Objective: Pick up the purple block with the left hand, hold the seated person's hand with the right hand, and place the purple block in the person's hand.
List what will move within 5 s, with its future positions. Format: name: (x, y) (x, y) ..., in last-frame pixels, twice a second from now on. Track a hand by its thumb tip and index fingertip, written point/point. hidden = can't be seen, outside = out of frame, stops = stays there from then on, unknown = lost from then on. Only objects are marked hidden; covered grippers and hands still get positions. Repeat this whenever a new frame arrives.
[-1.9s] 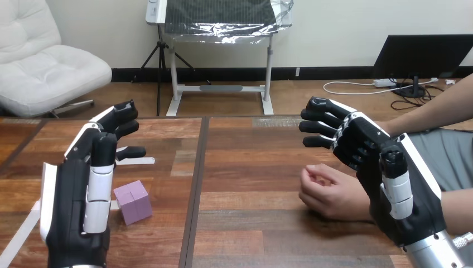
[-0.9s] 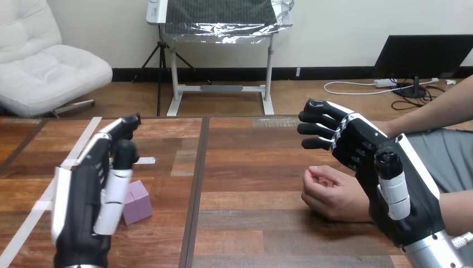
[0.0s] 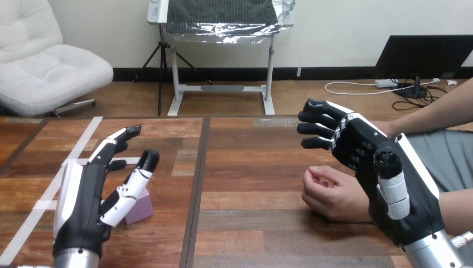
left robot hand: (153, 153)/(140, 128) (158, 159)/(138, 133) (161, 167)/(137, 139) (164, 177)/(139, 147) (167, 187)/(141, 156) (167, 193)/(141, 162) (167, 197)/(140, 166) (166, 199)/(140, 169) (163, 200)/(140, 168) (159, 204)/(140, 171) (153, 206)/(138, 176)

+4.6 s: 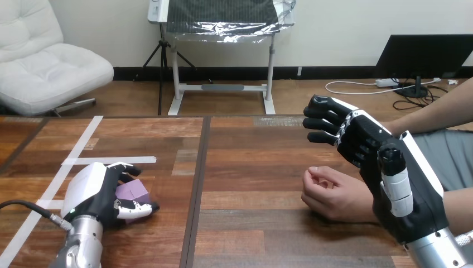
purple block: (133, 201) (128, 201) (127, 203) (127, 205) (128, 206) (130, 205) (134, 196) (140, 181) (143, 171) (146, 162) (146, 160)
left robot hand: (158, 206)/(140, 172) (152, 207)/(137, 177) (153, 209)/(137, 181) (154, 210)/(137, 183) (156, 210)/(139, 185) (160, 208)/(142, 184) (168, 199)/(149, 174) (177, 186)/(156, 161) (183, 175)/(160, 149) (188, 165)/(164, 138) (189, 162)/(164, 135)
right robot hand: (390, 147)/(313, 98) (390, 147)/(313, 99) (390, 147)/(313, 99) (389, 147)/(313, 99) (385, 149)/(311, 100) (367, 154)/(308, 105) (351, 156)/(307, 108) (341, 155)/(308, 108) (330, 167)/(311, 114) (322, 179)/(317, 120) (331, 189)/(331, 123)

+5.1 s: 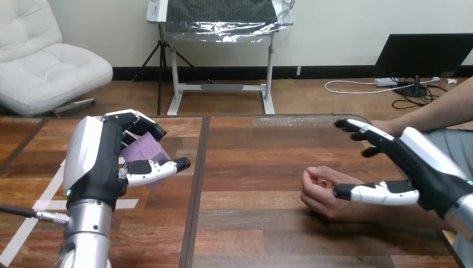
right robot hand: (334, 191)/(335, 124) (345, 197)/(348, 130) (349, 208)/(352, 143) (350, 220)/(352, 158) (354, 226)/(351, 162) (359, 230)/(352, 165) (364, 232)/(355, 167) (369, 231)/(359, 169) (374, 230)/(364, 170) (378, 229)/(368, 172) (380, 229)/(372, 176)

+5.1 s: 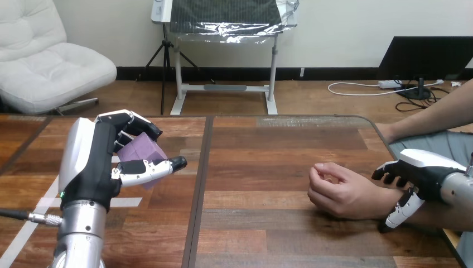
purple block: (142, 159) (141, 159) (141, 158) (142, 158) (142, 158) (144, 158) (145, 158) (146, 158) (148, 158) (151, 155) (156, 152)
left robot hand: (186, 161)/(161, 134) (185, 161)/(160, 133) (185, 160)/(160, 133) (186, 160)/(161, 133) (186, 160)/(161, 133) (187, 159)/(162, 133) (188, 159)/(163, 133) (189, 159)/(164, 133) (189, 159)/(165, 133) (191, 155)/(168, 130) (195, 152)/(171, 128)
right robot hand: (380, 230)/(372, 178) (382, 230)/(374, 182) (383, 230)/(376, 185) (384, 231)/(379, 187) (383, 233)/(381, 187) (382, 233)/(381, 186) (382, 234)/(381, 186) (380, 235)/(380, 186) (379, 235)/(379, 187) (375, 226)/(375, 179) (368, 214)/(369, 166)
human hand: (315, 165)/(319, 175) (314, 165)/(318, 174) (314, 164)/(318, 174) (312, 164)/(317, 174) (311, 166)/(316, 175) (310, 167)/(315, 177) (309, 169)/(315, 179) (311, 171)/(314, 180) (312, 172)/(314, 181) (308, 164)/(305, 170) (302, 148)/(287, 159)

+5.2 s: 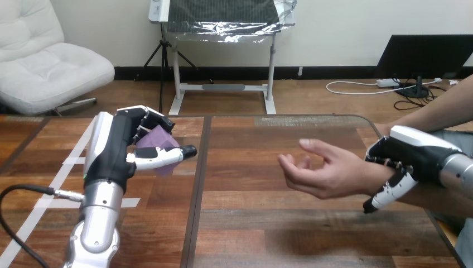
purple block: (158, 151) (165, 150) (176, 150) (187, 150) (202, 149) (223, 146) (240, 145) (248, 143) stops
left robot hand: (197, 150)/(173, 127) (201, 148)/(179, 125) (211, 148)/(189, 126) (220, 148)/(199, 127) (234, 147)/(214, 126) (254, 147)/(235, 123) (272, 147)/(254, 122) (281, 147)/(262, 121) (281, 146)/(263, 120) stops
right robot hand: (365, 210)/(367, 161) (360, 204)/(361, 154) (356, 203)/(357, 154) (352, 202)/(353, 154) (346, 203)/(347, 155) (337, 205)/(337, 157) (328, 203)/(328, 156) (322, 201)/(322, 154) (321, 202)/(321, 154) stops
human hand: (299, 141)/(280, 155) (294, 133)/(267, 155) (290, 131)/(259, 163) (285, 129)/(251, 171) (279, 128)/(242, 179) (271, 128)/(232, 182) (263, 124)/(227, 170) (259, 120)/(231, 156) (259, 120)/(231, 154) stops

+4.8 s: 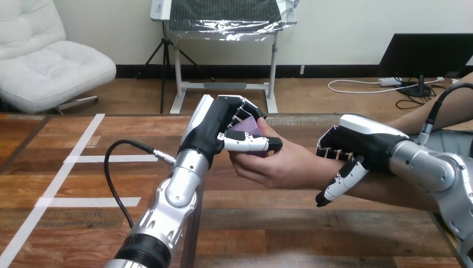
left robot hand: (282, 144)/(265, 118) (281, 147)/(267, 120) (283, 138)/(267, 112) (284, 125)/(266, 111) (274, 118)/(259, 110) (263, 115)/(248, 107) (246, 115)/(235, 104) (226, 112)/(217, 97) (200, 102)/(197, 83) (183, 95)/(183, 72) (174, 92)/(176, 66)
right robot hand: (318, 203)/(318, 155) (318, 205)/(316, 156) (309, 199)/(310, 148) (296, 191)/(300, 145) (290, 179)/(295, 138) (291, 166)/(296, 124) (297, 153)/(299, 113) (304, 144)/(299, 104) (310, 140)/(297, 103) (315, 136)/(292, 99) (318, 134)/(286, 92)

